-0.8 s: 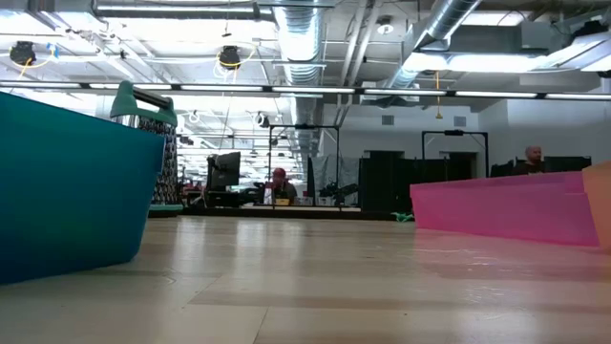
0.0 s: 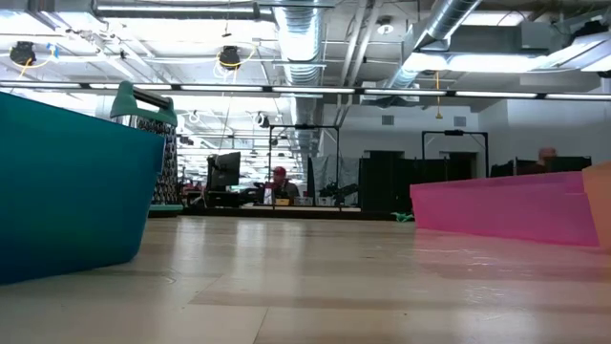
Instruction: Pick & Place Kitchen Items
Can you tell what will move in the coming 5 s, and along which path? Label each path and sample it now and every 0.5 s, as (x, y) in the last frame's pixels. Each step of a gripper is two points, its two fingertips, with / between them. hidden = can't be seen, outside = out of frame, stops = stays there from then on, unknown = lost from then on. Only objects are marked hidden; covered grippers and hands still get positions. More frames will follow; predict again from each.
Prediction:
wooden utensil: hidden (584, 38) (592, 77) (592, 92) (592, 118) (602, 151) (604, 149) stops
robot's left gripper: outside outside outside outside outside outside outside outside outside outside (162, 18)/(162, 18)

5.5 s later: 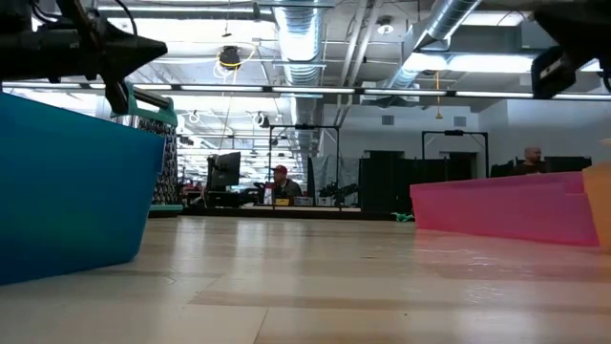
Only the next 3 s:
robot's right gripper: (540, 3)/(540, 3) (512, 37)/(512, 37) stops

